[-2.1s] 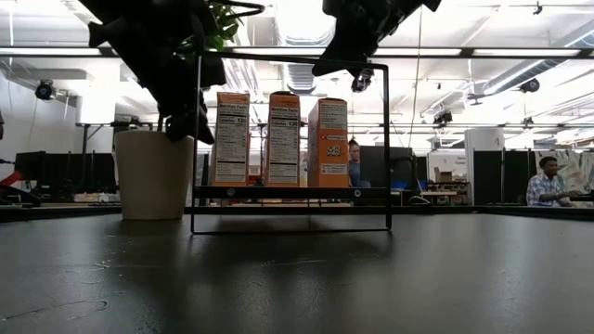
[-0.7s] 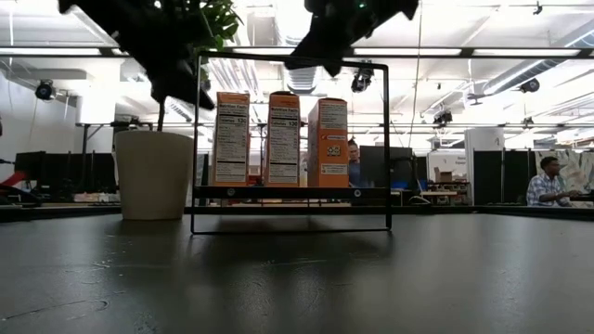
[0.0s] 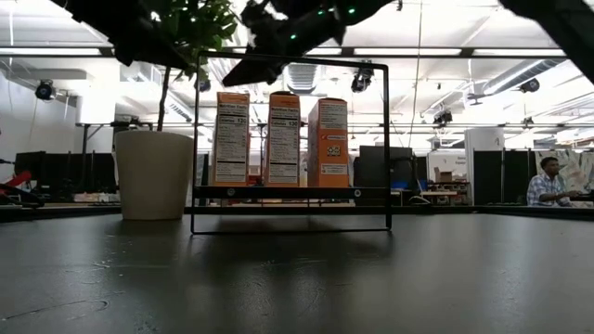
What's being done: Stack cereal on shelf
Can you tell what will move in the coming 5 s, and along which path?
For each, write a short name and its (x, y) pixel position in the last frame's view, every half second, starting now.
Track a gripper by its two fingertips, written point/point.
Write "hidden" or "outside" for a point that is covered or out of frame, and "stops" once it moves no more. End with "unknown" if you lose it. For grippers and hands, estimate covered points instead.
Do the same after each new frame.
left gripper: (185, 69)/(189, 66) (184, 68)/(188, 65) (184, 68)/(188, 65) (184, 68)/(188, 65) (184, 68)/(188, 65) (184, 68)/(188, 65) (184, 67)/(188, 64) (180, 57)/(185, 54) (176, 46)/(182, 43) (148, 39)/(154, 35) (92, 36)/(97, 32)
right gripper: (222, 82)/(226, 85) (214, 116)/(220, 121) (214, 119)/(221, 124) (215, 119)/(221, 124) (220, 120)/(226, 125) (227, 122)/(232, 126) (229, 120)/(235, 124) (219, 78)/(224, 83) (208, 36)/(213, 41) (204, 12)/(209, 16) (207, 6)/(213, 11)

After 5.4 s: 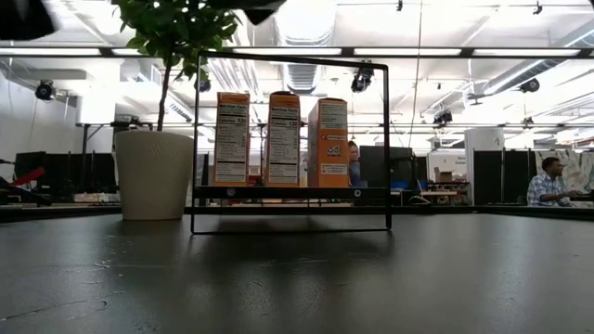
red Froot Loops cereal box: hidden hidden hidden hidden hidden (168, 25) (194, 46) (217, 42) (245, 29) (250, 28) (278, 32)
left gripper: (50, 33)/(56, 29) outside outside (28, 26)/(33, 24) outside outside outside outside outside outside outside
right gripper: (210, 3)/(215, 6) (278, 0)/(283, 0) (272, 4)/(278, 9) (277, 3)/(283, 9) (283, 5)/(289, 11) outside (269, 5)/(274, 14) (260, 5)/(267, 13) (262, 3)/(271, 11) (268, 3)/(275, 11) (290, 10)/(296, 17)

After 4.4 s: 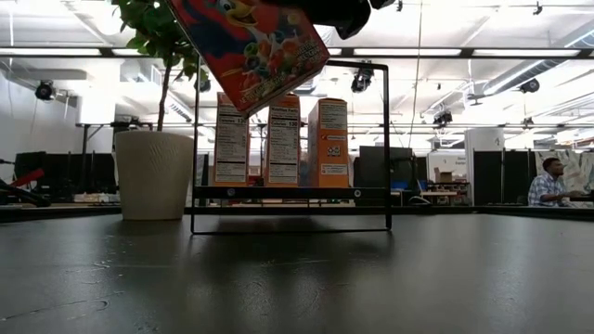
red Froot Loops cereal box: (244, 28) (273, 31) (301, 34) (317, 53) (313, 95) (310, 136) (306, 155) (303, 160) (301, 165) stops
right gripper: (264, 2)/(271, 9) (286, 9)/(292, 16) (308, 16)/(312, 23) (321, 38)/(324, 44) (319, 81)/(323, 87) (318, 124)/(322, 129) (316, 143)/(320, 149) (313, 149)/(317, 154) (312, 155)/(316, 160) (311, 154)/(317, 161) (319, 146)/(329, 153)

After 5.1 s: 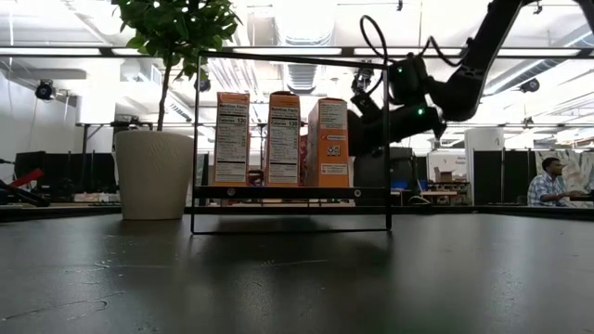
right gripper: (321, 144)/(331, 151) (323, 150)/(331, 157) (324, 157)/(330, 162) (317, 161)/(322, 166) (327, 133)/(331, 137) (299, 106)/(303, 109) (298, 129)/(303, 132) (299, 130)/(306, 134) (299, 129)/(314, 135) (307, 137)/(327, 143) (311, 142)/(331, 148)

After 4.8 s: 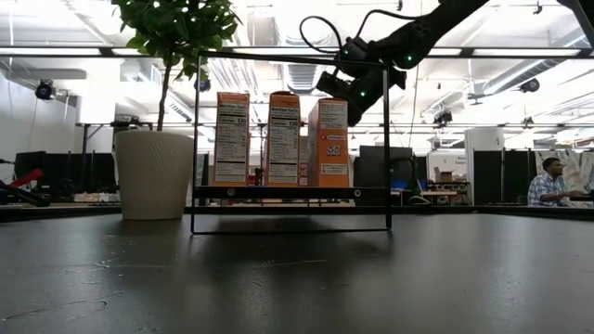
right gripper: (310, 140)/(330, 147) (312, 144)/(331, 150) (311, 145)/(330, 151) (314, 143)/(331, 149) (331, 117)/(344, 121) (343, 45)/(349, 51) (352, 12)/(356, 17) (355, 8)/(358, 13) (355, 6)/(358, 12) outside outside

